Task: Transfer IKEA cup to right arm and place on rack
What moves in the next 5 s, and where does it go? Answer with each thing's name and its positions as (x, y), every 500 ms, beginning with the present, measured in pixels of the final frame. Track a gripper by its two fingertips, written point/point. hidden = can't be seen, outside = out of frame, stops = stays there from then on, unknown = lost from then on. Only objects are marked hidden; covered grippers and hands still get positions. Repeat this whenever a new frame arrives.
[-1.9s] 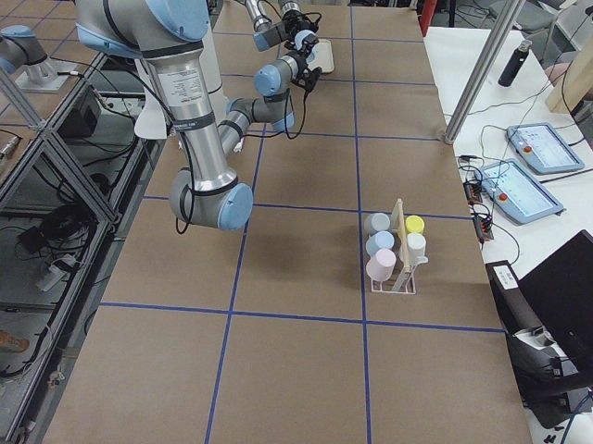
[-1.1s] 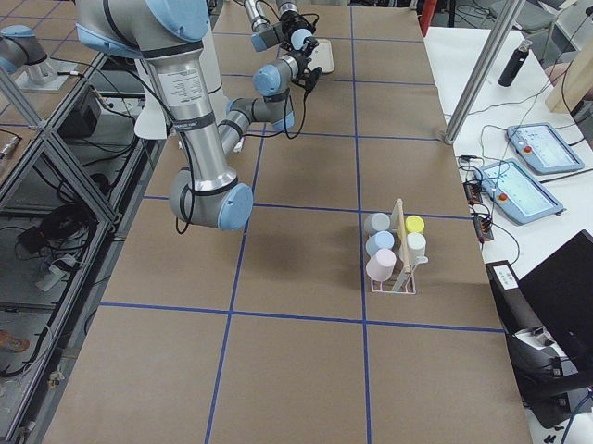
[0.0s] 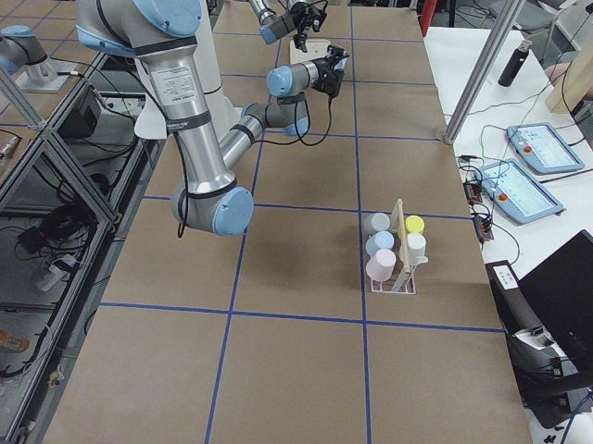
light blue cup: (338, 63) (381, 101) (418, 151) (435, 214) (432, 231) (429, 248) (427, 262) (424, 264) stops
robot's left gripper: (306, 51)/(317, 32) (319, 60)/(326, 45) (330, 63)/(336, 54) (336, 64)/(340, 60) (336, 64)/(341, 60) (336, 64)/(341, 60) (336, 64)/(341, 60) (336, 64)/(341, 60) (342, 56)/(344, 57) (347, 28)/(345, 36) (344, 6)/(341, 13)
robot's right gripper: (348, 57)/(343, 73) (394, 90)/(391, 108) (438, 143)/(437, 160) (452, 205)/(453, 223) (450, 235)/(452, 253) (449, 242)/(450, 261) (445, 247)/(446, 266) (442, 246)/(443, 266) (436, 237)/(438, 262) (433, 229)/(434, 255) (411, 243)/(414, 273)

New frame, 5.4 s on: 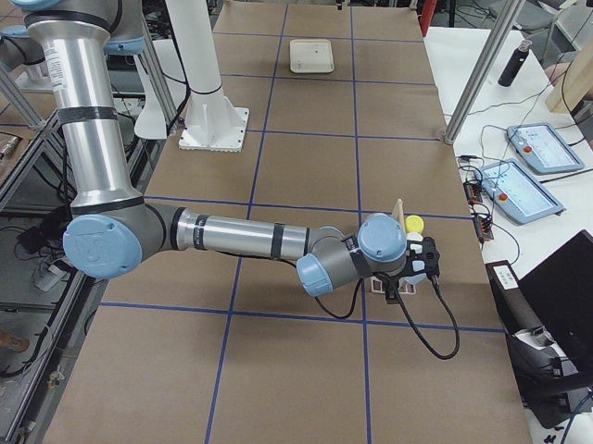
robot's left gripper: (342, 3)/(340, 11) (343, 0)/(342, 8) (342, 1)/(341, 6) outside/(340, 2) outside outside outside outside outside outside outside
robot's right gripper: (390, 261)/(394, 292) (371, 274)/(380, 306) (348, 273)/(357, 305) (346, 269)/(355, 301) (342, 260)/(351, 291) (341, 257)/(350, 288) (340, 257)/(349, 288) (336, 255)/(344, 286) (336, 252)/(344, 282) (334, 254)/(342, 284) (332, 255)/(340, 285)

